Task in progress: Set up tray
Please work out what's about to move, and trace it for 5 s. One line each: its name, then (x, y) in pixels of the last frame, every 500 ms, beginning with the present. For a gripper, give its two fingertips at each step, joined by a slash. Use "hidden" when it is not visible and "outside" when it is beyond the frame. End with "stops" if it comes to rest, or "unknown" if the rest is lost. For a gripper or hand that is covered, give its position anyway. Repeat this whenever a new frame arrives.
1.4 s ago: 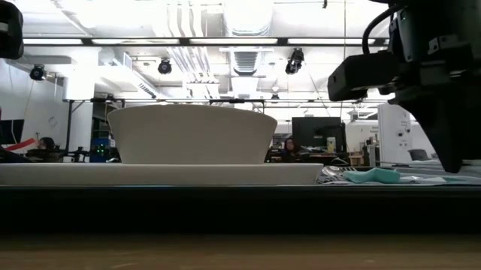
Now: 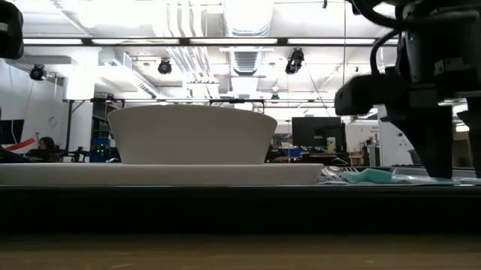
robot's right gripper: (451, 192)/outside (442, 176)/(478, 176) (390, 165)/(415, 169) (243, 51)/(251, 60) (238, 18)/(237, 28) (266, 43)/(264, 50) (318, 33)/(314, 40) (347, 36)/(342, 43) (360, 42)/(354, 47) (370, 49)/(363, 54) (378, 74)/(371, 77)

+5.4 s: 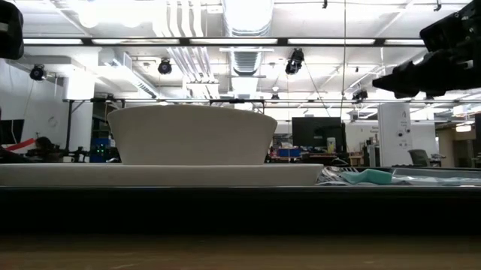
robot's right gripper: (380, 79)/(373, 82) (380, 89)/(372, 89) stops

